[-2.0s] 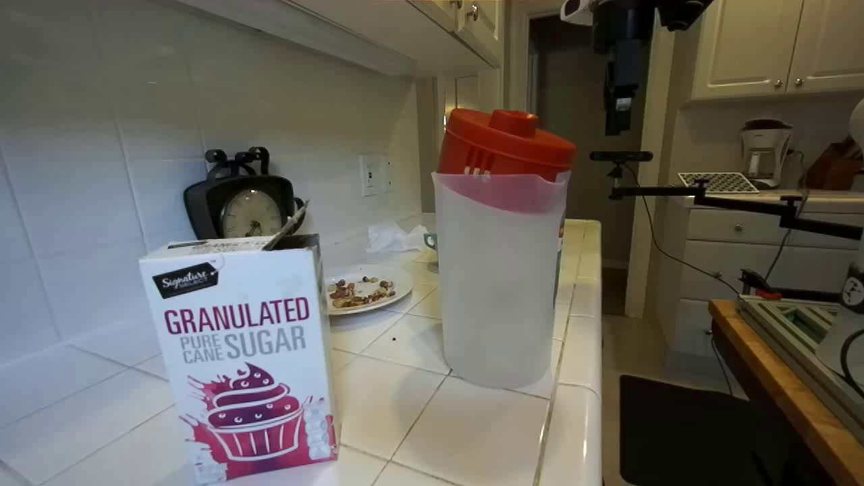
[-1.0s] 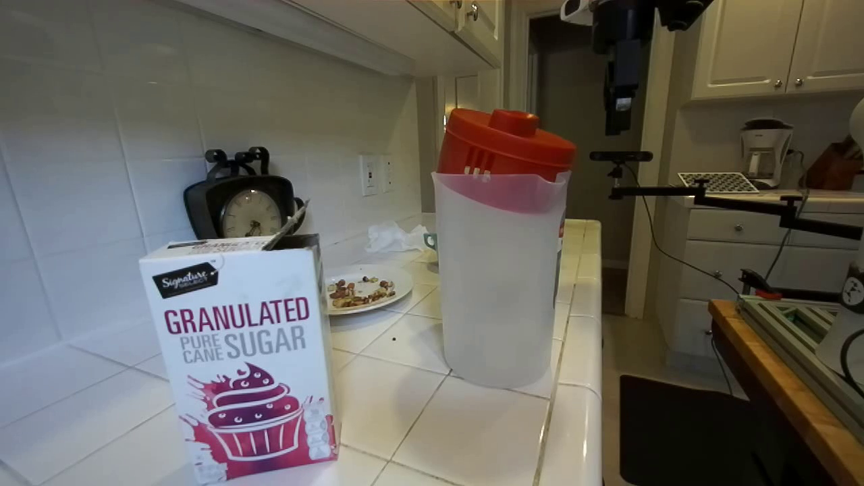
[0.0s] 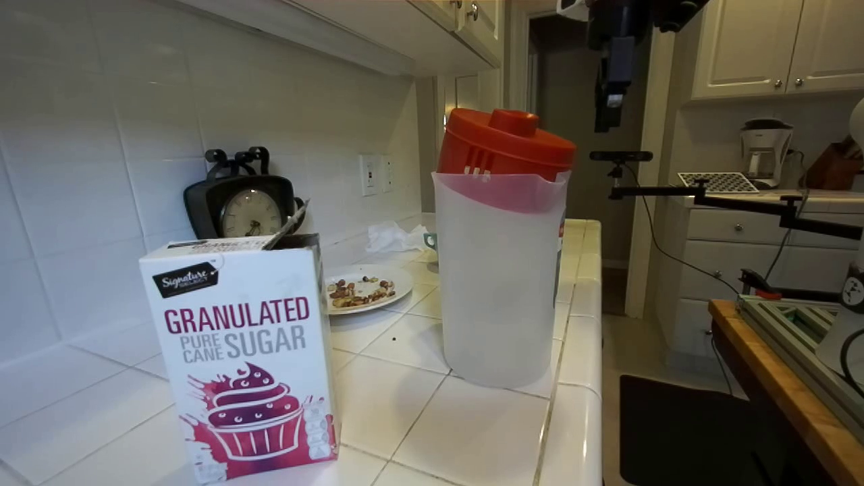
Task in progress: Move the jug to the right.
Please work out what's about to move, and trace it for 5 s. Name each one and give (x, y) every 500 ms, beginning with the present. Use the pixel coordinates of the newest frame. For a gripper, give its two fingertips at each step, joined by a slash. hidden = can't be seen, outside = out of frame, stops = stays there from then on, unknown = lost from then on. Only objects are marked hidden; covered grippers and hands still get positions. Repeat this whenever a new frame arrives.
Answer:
gripper: (600, 132)/(609, 128) (551, 129)/(565, 119) (529, 141)/(536, 125) (518, 143)/(517, 117) (491, 158)/(476, 113) (459, 162)/(435, 106) (463, 152)/(430, 89) (476, 164)/(427, 117) (500, 180)/(439, 149) (506, 192)/(440, 166) (481, 166)/(414, 130)

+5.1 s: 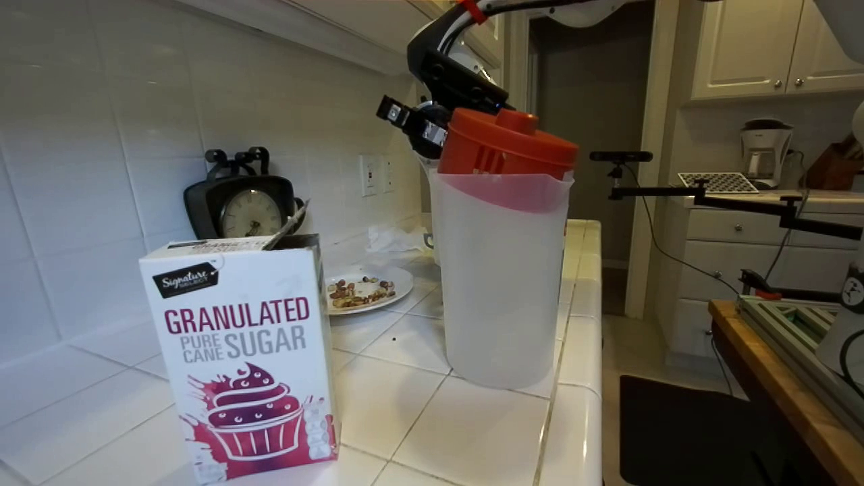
translucent plastic jug with red lid: (505, 251) (505, 251) (505, 251) (492, 244) (480, 238) (463, 224) (423, 177) (373, 130) (370, 125) (372, 122) (381, 122)
gripper: (475, 161)/(407, 124) (485, 184)/(417, 164) (502, 190)/(433, 181) (499, 191)/(450, 187) (497, 191)/(452, 187) (477, 158)/(449, 152) (452, 124)/(423, 116) (426, 94)/(401, 85) (435, 89)/(416, 78) (438, 89)/(420, 78) (439, 95)/(425, 87)

